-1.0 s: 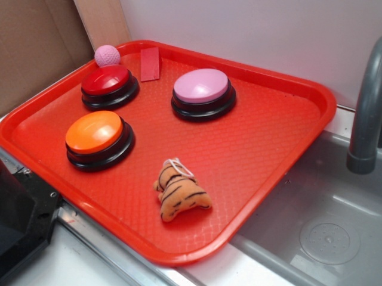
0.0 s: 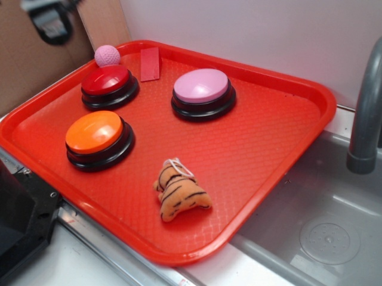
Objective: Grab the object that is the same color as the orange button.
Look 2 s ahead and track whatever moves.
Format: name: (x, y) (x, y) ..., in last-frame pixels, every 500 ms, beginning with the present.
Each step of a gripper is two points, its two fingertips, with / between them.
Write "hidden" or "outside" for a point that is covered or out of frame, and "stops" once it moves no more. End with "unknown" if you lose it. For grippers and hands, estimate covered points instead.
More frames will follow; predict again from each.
robot's right gripper: (66, 12)/(67, 43) (152, 52)/(123, 92) (194, 118)/(142, 147) (201, 195)/(144, 211) (204, 204)/(155, 219)

